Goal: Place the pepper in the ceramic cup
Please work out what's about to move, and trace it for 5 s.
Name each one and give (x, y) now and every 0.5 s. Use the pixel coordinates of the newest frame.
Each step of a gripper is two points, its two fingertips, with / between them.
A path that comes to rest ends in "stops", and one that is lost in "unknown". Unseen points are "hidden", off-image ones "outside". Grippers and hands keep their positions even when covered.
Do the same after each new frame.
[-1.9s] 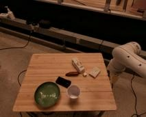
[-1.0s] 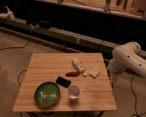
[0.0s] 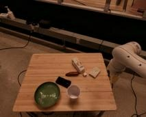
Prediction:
robot's right gripper: (112, 83)/(108, 70) (108, 80)/(105, 67) (98, 77)/(94, 64) (91, 73)/(87, 61) (89, 74)/(84, 62) (89, 74)/(84, 62) (86, 76)/(82, 65) (86, 75)/(81, 65) (83, 74)/(77, 64) (78, 76)/(72, 67) (78, 77)/(73, 68)

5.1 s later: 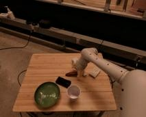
dark red pepper: (73, 74) (73, 74) (73, 74) (73, 74) (73, 73) (73, 73) (76, 73) (79, 76) (79, 79) (77, 81) (75, 84)
small white bottle: (79, 66) (79, 66) (79, 66) (79, 66) (80, 64) (81, 62) stops
robot's right gripper: (78, 77)/(73, 68) (78, 79)/(73, 70) (78, 78)/(74, 72) (78, 77)/(75, 72) (78, 76)/(75, 71) (78, 73)/(76, 70) (81, 72)/(79, 70) (84, 73)/(81, 71) (85, 77)/(82, 75) (84, 79)/(77, 75) (87, 82)/(72, 74)

